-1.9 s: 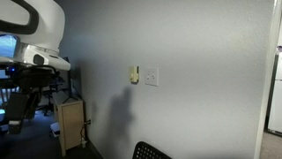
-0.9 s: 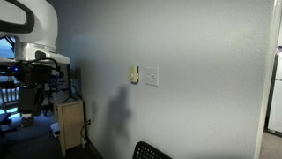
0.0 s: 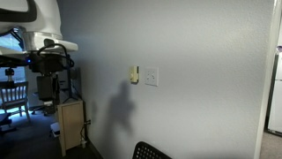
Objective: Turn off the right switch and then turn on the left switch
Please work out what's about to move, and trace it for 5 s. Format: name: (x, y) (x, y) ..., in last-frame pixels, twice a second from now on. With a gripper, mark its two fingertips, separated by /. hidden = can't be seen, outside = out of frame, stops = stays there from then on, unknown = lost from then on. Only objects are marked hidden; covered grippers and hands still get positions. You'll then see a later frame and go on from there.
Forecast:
gripper: (52, 113)/(56, 105) (85, 77)/(80, 76) (90, 77)/(84, 76) (109, 86)/(96, 87) (126, 88)/(111, 92) (129, 80)/(114, 87) (137, 70)/(124, 79) (136, 69)/(122, 78) (139, 69)/(126, 78) (146, 71)/(135, 81) (152, 71)/(144, 81)

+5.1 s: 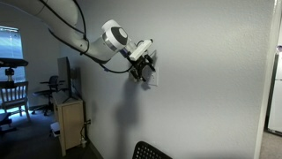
gripper: (153, 71)/(145, 81) (154, 72)/(146, 82) (154, 73)/(146, 83) (152, 76)/(143, 86) (151, 78)/(142, 87) (147, 83)/(137, 92) (145, 85)/(136, 94) (147, 81)/(138, 90) stops

